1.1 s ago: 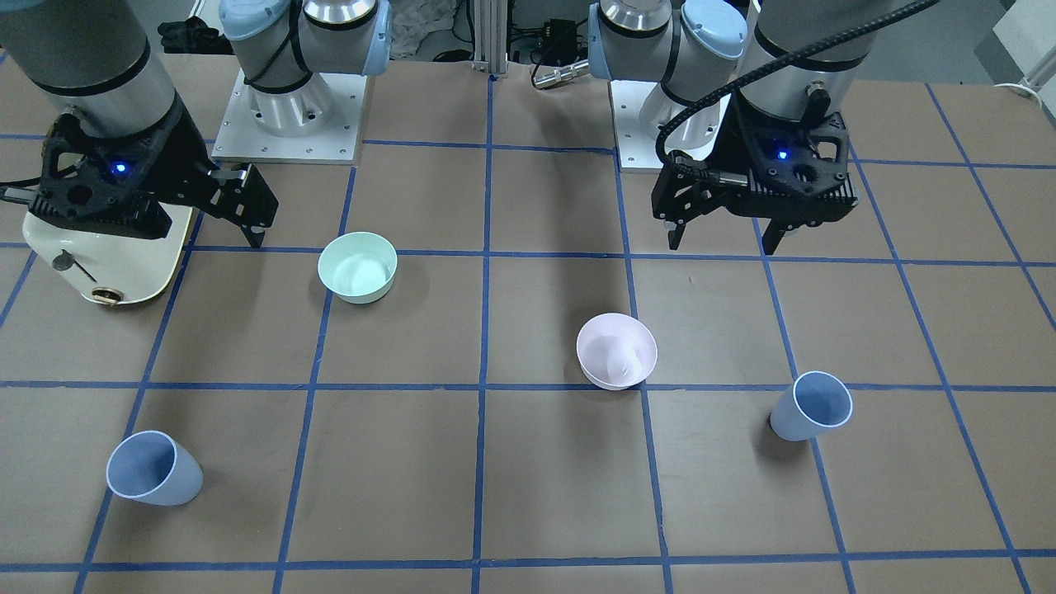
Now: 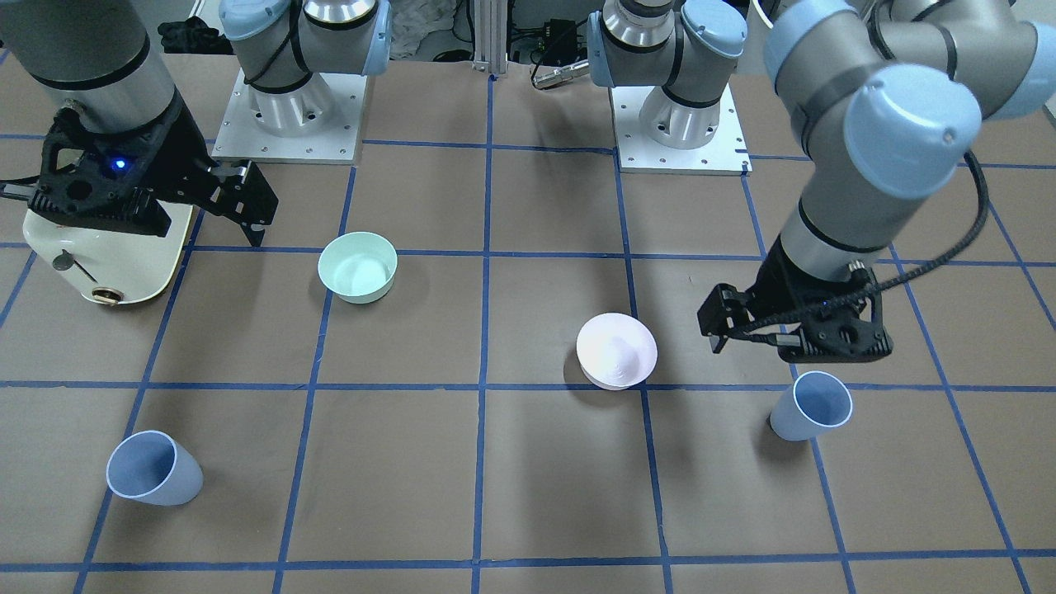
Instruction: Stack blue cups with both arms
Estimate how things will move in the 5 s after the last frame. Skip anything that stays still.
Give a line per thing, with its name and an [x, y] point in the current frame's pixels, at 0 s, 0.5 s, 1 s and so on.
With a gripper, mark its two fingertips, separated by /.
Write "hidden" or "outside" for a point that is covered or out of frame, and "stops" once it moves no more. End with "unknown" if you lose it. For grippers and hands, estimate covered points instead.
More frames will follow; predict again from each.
blue cup: [810, 406] [810, 406] [810, 406] [775, 419] [693, 451] [602, 476] [491, 463] [473, 456] stops
blue cup: [153, 469] [153, 469] [153, 469] [153, 469] [153, 469] [153, 469] [153, 469] [153, 467] [153, 464] [205, 443] [278, 414]
robot's left gripper: [790, 341]/[715, 342] [830, 388]/[764, 390] [830, 408]/[776, 412] [802, 421]/[797, 422] [736, 445]/[733, 446] [577, 481]/[573, 481] [459, 462]/[455, 462] [496, 455]/[450, 454] [629, 332]/[546, 329] [672, 228]/[594, 230] [738, 246]/[656, 238]
robot's right gripper: [257, 241]/[171, 231] [253, 244]/[168, 234] [217, 265]/[131, 251] [149, 350]/[65, 332] [83, 419]/outside [99, 444]/[16, 443] [135, 458]/[61, 459] [152, 464]/[83, 465] [142, 465]/[113, 465] [125, 464]/[122, 464] [199, 421]/[195, 420]

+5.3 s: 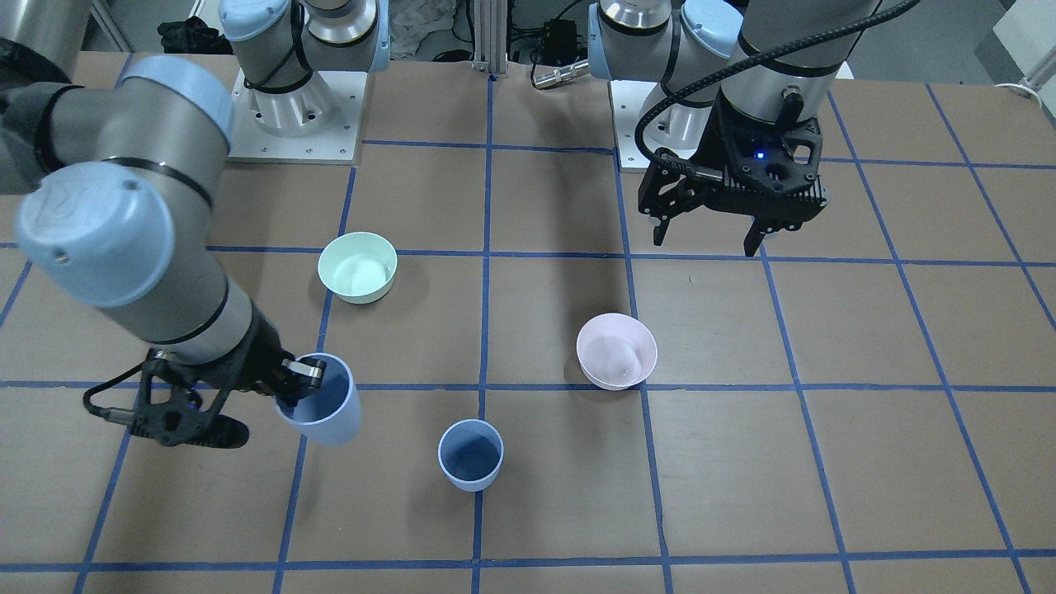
blue cup: [320, 398] [436, 389] [462, 400] [472, 414] [469, 430] [467, 443] stops
robot's right gripper: [293, 397]/[289, 396] [407, 383]/[403, 383] [445, 397]/[441, 396] [445, 408]/[441, 407] [445, 415]/[442, 414] [462, 431]/[421, 424] [448, 417]/[372, 402] [336, 340]/[252, 335] [230, 253]/[140, 252] [229, 214]/[141, 208] [235, 215]/[149, 203]

